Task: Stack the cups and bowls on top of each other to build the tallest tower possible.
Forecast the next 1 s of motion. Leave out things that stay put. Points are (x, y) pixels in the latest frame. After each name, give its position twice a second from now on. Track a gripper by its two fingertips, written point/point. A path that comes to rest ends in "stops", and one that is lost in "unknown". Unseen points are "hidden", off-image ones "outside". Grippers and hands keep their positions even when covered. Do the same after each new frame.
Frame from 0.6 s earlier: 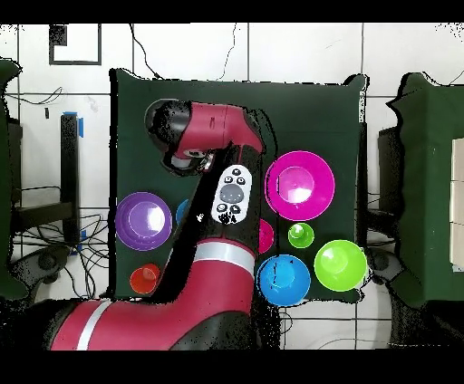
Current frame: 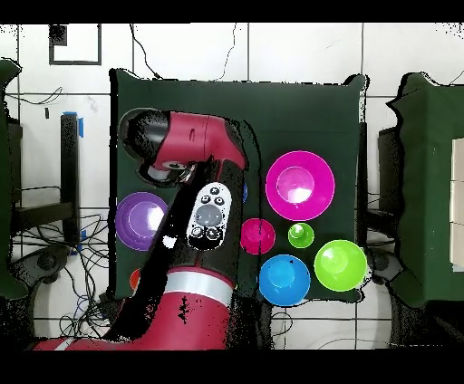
gripper: (176, 181)/(191, 186) (157, 193)/(171, 200) (140, 204)/(153, 211)

